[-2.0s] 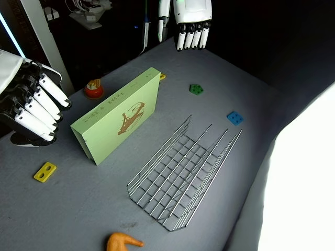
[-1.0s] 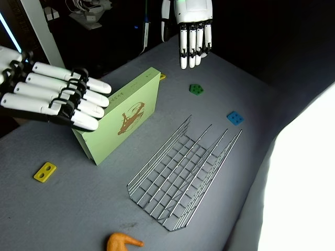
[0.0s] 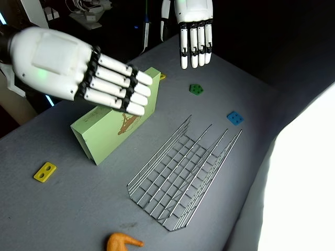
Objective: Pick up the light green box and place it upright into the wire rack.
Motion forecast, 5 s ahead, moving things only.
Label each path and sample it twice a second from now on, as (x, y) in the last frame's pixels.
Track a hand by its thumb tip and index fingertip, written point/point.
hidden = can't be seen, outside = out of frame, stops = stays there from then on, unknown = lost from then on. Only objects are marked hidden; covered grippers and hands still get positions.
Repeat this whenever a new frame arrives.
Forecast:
light green box: (118, 114) (118, 114) (118, 114) (118, 114) (118, 114) (117, 114) (117, 112) (120, 108) (134, 109) (150, 113) (157, 118)
left robot hand: (98, 85)/(152, 82) (107, 93)/(162, 105) (107, 98)/(162, 116) (107, 97)/(161, 113) (108, 98)/(161, 117) (110, 99)/(148, 116) (116, 98)/(134, 112) (121, 92)/(140, 108) (137, 89)/(159, 104) (153, 94)/(176, 105) (161, 102)/(184, 110)

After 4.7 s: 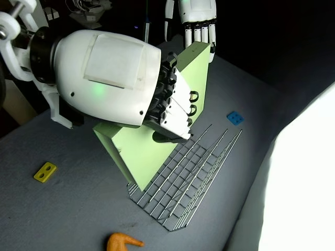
light green box: (155, 116) (159, 120) (163, 125) (163, 133) (162, 141) (159, 148) (158, 151) (166, 157) (171, 159) (174, 160) (177, 160)
metal wire rack: (183, 175) (183, 175) (183, 175) (182, 174) (181, 173) (178, 172) (178, 172) (187, 176) (190, 177) stops
left robot hand: (158, 98)/(181, 107) (162, 104)/(185, 112) (166, 111)/(190, 117) (165, 121)/(188, 127) (163, 131)/(185, 138) (160, 139)/(181, 148) (159, 142)/(180, 151) (157, 140)/(197, 155) (150, 133)/(189, 157) (143, 126)/(174, 158) (133, 120)/(154, 157)

